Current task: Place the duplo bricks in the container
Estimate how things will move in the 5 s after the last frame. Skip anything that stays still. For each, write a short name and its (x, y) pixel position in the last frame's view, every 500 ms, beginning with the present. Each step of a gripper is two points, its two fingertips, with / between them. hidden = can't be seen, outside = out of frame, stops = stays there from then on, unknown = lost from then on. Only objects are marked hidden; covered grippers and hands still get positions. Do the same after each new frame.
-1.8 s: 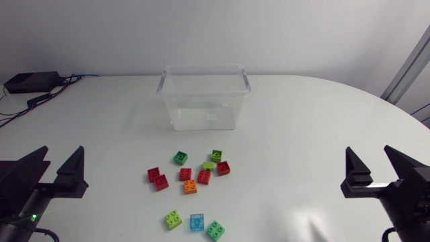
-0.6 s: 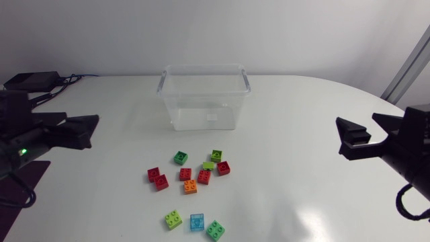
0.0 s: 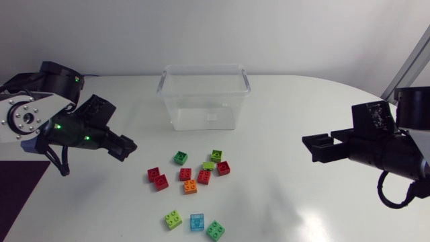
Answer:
red duplo brick: (153, 174) (153, 174) (154, 174) (154, 172) (152, 158) (154, 121) (179, 70) (192, 89) (205, 109) (210, 116) (210, 116)
robot's left gripper: (118, 142)/(138, 154) (131, 166)/(139, 188) (145, 173)/(150, 195) (154, 168)/(158, 184) (154, 176)/(155, 184) (154, 122)/(157, 129) (181, 75)/(186, 80) (185, 75)/(195, 84) (160, 42)/(179, 56) (148, 108)/(160, 131) (154, 145)/(157, 175)
robot's right gripper: (301, 141)/(331, 136) (277, 173)/(302, 158) (268, 185)/(288, 166) (257, 191)/(275, 170) (250, 189)/(267, 170) (247, 183)/(264, 165) (236, 179)/(254, 161) (225, 181)/(242, 163) (221, 176)/(239, 160) (218, 173)/(235, 159) (221, 173)/(232, 164)

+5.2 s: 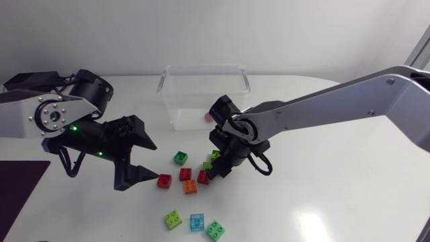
red duplo brick: (164, 181) (164, 181) (164, 181) (164, 184) (159, 173) (159, 123) (173, 66) (186, 64) (195, 94) (200, 108) (201, 108)
red duplo brick: hidden hidden (234, 126) (235, 91) (229, 79) (228, 95) (212, 124) stops
robot's left gripper: (156, 154)/(158, 184) (160, 167)/(158, 197) (164, 175)/(160, 203) (166, 186)/(164, 197) (160, 176)/(159, 186) (161, 126)/(162, 136) (174, 70)/(178, 78) (187, 67)/(192, 74) (182, 66)/(195, 76) (160, 65)/(174, 84) (157, 126)/(161, 152)
robot's right gripper: (221, 173)/(229, 166) (234, 154)/(242, 149) (235, 130)/(243, 125) (233, 93)/(242, 89) (226, 80)/(235, 77) (224, 81)/(239, 76) (231, 78)/(254, 68) (223, 130)/(244, 113) (217, 152)/(235, 133) (216, 161)/(231, 143) (218, 160)/(229, 142)

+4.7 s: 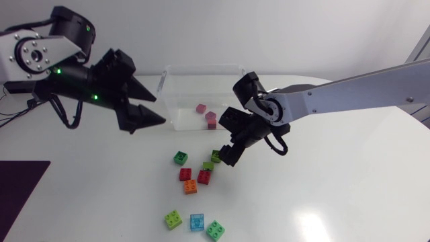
lime green duplo brick: (216, 156) (216, 156) (217, 157) (218, 159) (220, 160) (231, 158) (239, 154) (239, 133) (229, 84) (224, 72) (223, 86)
dark green duplo brick: (180, 158) (180, 158) (180, 158) (180, 158) (180, 158) (180, 158) (180, 159) (178, 160) (166, 148) (158, 107) (165, 69)
robot's left gripper: (157, 105)/(165, 128) (159, 133)/(162, 160) (166, 146)/(165, 173) (169, 154)/(167, 180) (172, 152)/(170, 176) (179, 149)/(175, 173) (182, 150)/(178, 172) (181, 164)/(179, 172) (168, 147)/(166, 157) (158, 112)/(160, 122) (165, 74)/(170, 83)
robot's right gripper: (220, 161)/(233, 143) (217, 159)/(227, 141) (217, 164)/(227, 146) (215, 164)/(219, 155) (223, 165)/(226, 157) (234, 163)/(238, 154) (242, 164)/(246, 154) (239, 144)/(244, 134) (227, 85)/(234, 79) (222, 72)/(229, 69) (217, 76)/(232, 70)

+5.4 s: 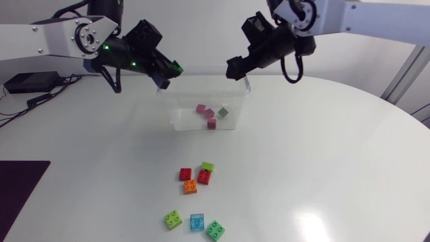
dark green duplo brick: (175, 68) (178, 81) (181, 95) (183, 108) stops
lime green duplo brick: (207, 167) (207, 167) (207, 167) (207, 167) hidden hidden hidden (210, 167) (214, 157) (230, 118) (239, 88)
robot's left gripper: (175, 72)/(181, 79) (183, 64)/(193, 73) (171, 56)/(188, 74) (145, 106)/(155, 133) (138, 127)/(145, 159) (135, 136)/(141, 171) (134, 142)/(139, 178) (134, 153)/(136, 191) (138, 166)/(139, 205) (156, 193)/(153, 233) (162, 205)/(167, 238)
robot's right gripper: (226, 78)/(247, 69) (226, 134)/(247, 115) (219, 160)/(237, 138) (209, 174)/(225, 153) (202, 167)/(218, 148) (203, 171)/(218, 153) (205, 171)/(217, 157) (209, 171)/(215, 165) (211, 166)/(216, 161) (232, 125)/(237, 120) (239, 84)/(246, 80)

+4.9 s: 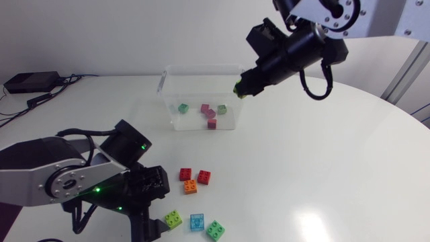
red duplo brick: (212, 124) (212, 124) (209, 124) (205, 124) (202, 123) stops
lime green duplo brick: (240, 89) (234, 81) (228, 88) (227, 110) (226, 108) stops
lime green duplo brick: (173, 220) (173, 220) (173, 218) (173, 198) (172, 151) (173, 106) (181, 73) (186, 73) (185, 104) (184, 123) (184, 123)
robot's left gripper: (162, 202)/(166, 237) (163, 210)/(170, 241) (165, 214)/(171, 239) (170, 219)/(172, 230) (159, 202)/(162, 213) (172, 108)/(178, 116) (179, 78)/(186, 84) (181, 72)/(187, 76) (171, 68)/(188, 79) (148, 35)/(171, 49) (130, 60)/(154, 76)
robot's right gripper: (239, 95)/(245, 91) (230, 81)/(236, 79) (221, 74)/(228, 72) (219, 81)/(240, 74) (235, 91)/(259, 80) (236, 152)/(258, 133) (236, 191)/(255, 165) (232, 215)/(249, 184) (221, 234)/(235, 200) (215, 239)/(229, 205) outside/(225, 215)

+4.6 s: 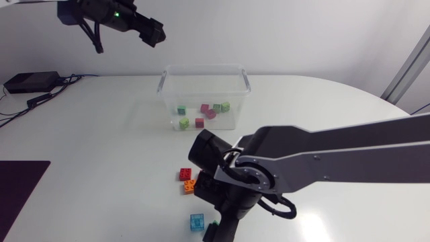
green duplo brick: (215, 231) hidden hidden hidden hidden hidden (250, 158) (254, 133) (256, 134) (261, 122) (254, 97)
robot's left gripper: (143, 31)/(167, 46) (123, 64)/(148, 82) (102, 90)/(125, 115) (93, 91)/(116, 120) (85, 98)/(107, 127) (126, 145)/(137, 182) (175, 194)/(179, 236) (186, 204)/(188, 241) (188, 217)/outside (192, 222)/outside (192, 222)/(193, 234)
robot's right gripper: (215, 240)/(229, 207) outside/(223, 216) outside/(224, 224) outside/(226, 223) (217, 237)/(223, 226) (240, 217)/(246, 207) (252, 175)/(259, 167) (254, 141)/(263, 135) (256, 142)/(265, 135) (261, 140)/(269, 133) (256, 96)/(266, 91)

